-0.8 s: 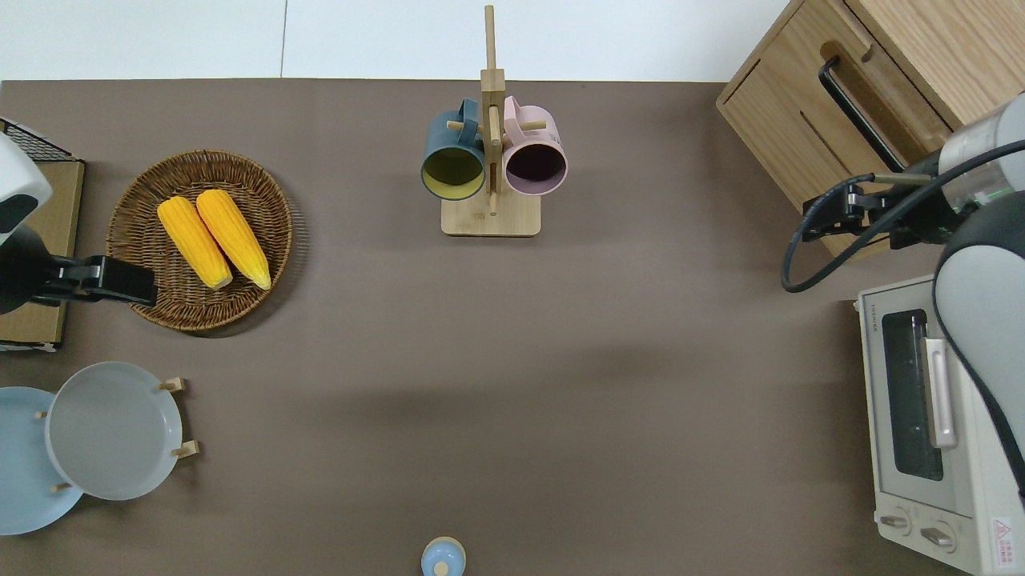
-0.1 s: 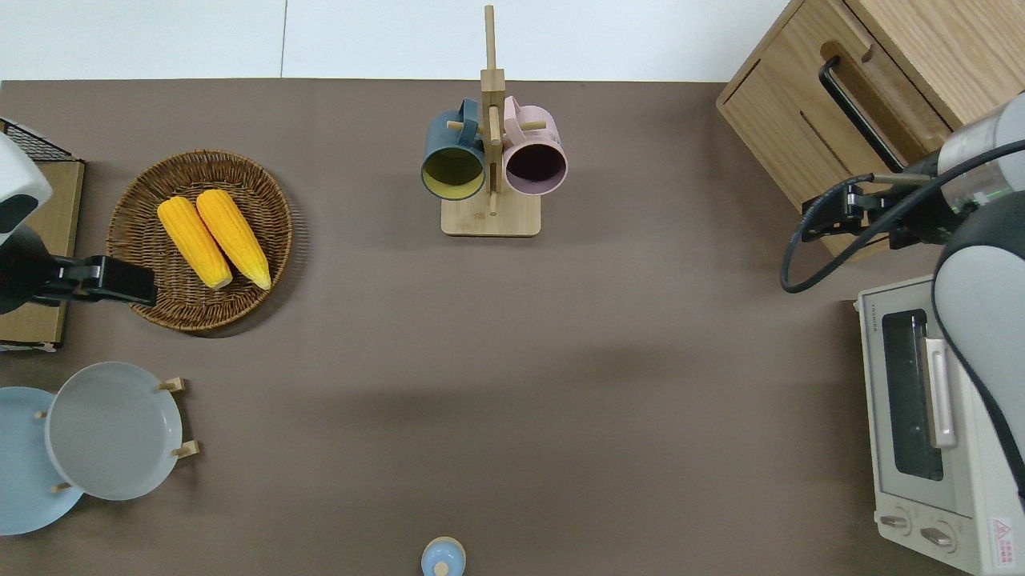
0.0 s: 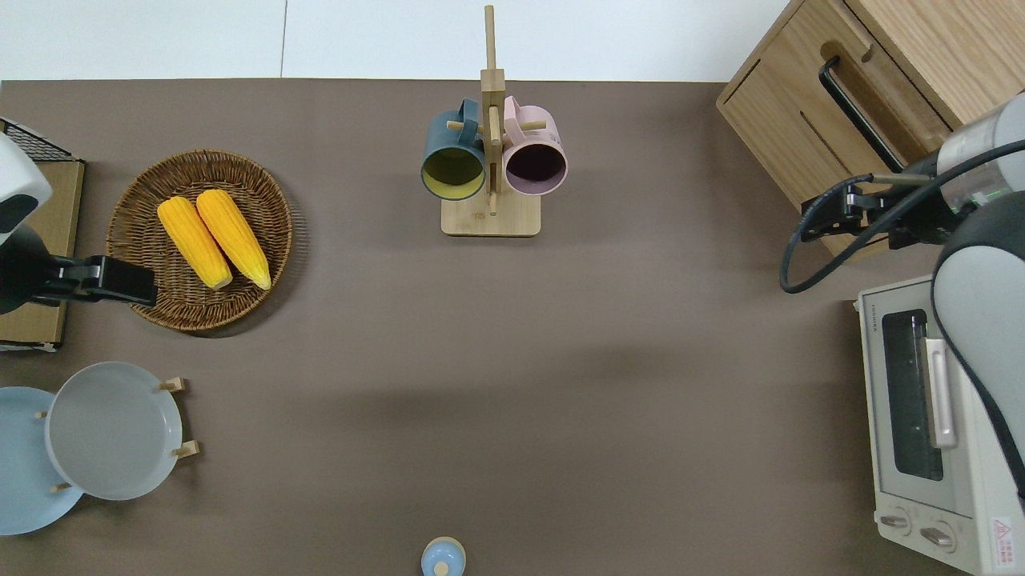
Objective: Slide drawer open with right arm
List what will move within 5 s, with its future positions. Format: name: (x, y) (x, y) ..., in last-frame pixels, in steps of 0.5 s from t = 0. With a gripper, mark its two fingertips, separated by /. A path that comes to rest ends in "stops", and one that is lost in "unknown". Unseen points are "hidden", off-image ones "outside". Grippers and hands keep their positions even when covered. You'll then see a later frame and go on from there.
robot's right gripper: (894, 240)/(813, 233) (895, 247)/(814, 240) (897, 242)/(811, 243) (919, 219)/(823, 240) (917, 181)/(827, 222) (878, 134)/(806, 187) (841, 102)/(791, 154) (841, 107)/(798, 150) (888, 86)/(840, 129) (895, 79)/(850, 120) (885, 88)/(870, 101)

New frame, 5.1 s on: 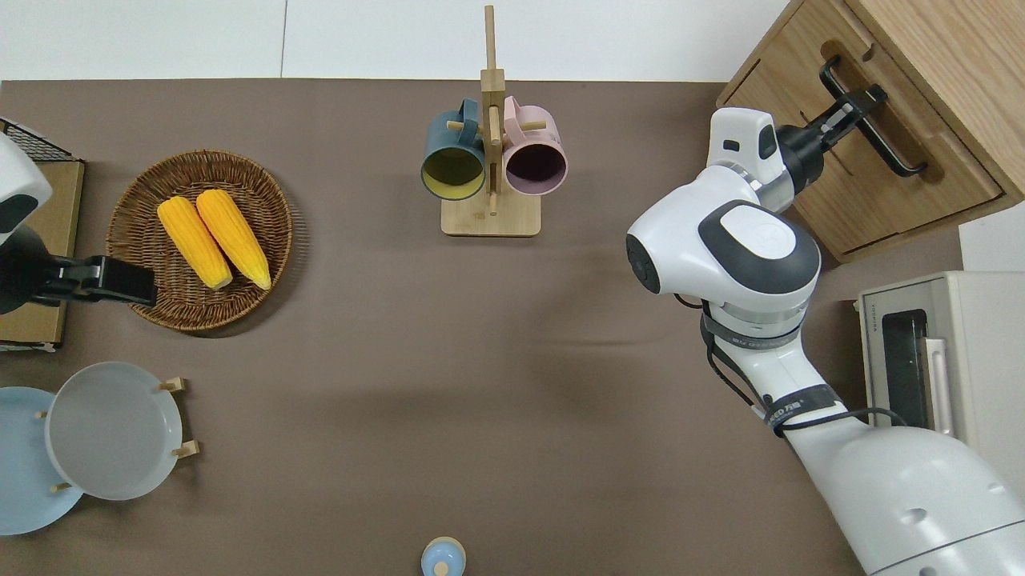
wooden drawer with black handle: (966, 62) (953, 71) (940, 79) (902, 104) (879, 120) (855, 136) (831, 154) (809, 170) stops
robot's right gripper: (885, 88)/(870, 101) (880, 90)/(866, 104) (850, 109)/(838, 122) (806, 139)/(796, 152) (764, 167)/(755, 178) (717, 202)/(710, 212) (715, 200)/(701, 218) (707, 210)/(675, 236) (680, 232)/(643, 255) (660, 259)/(595, 282) (733, 256)/(643, 275)

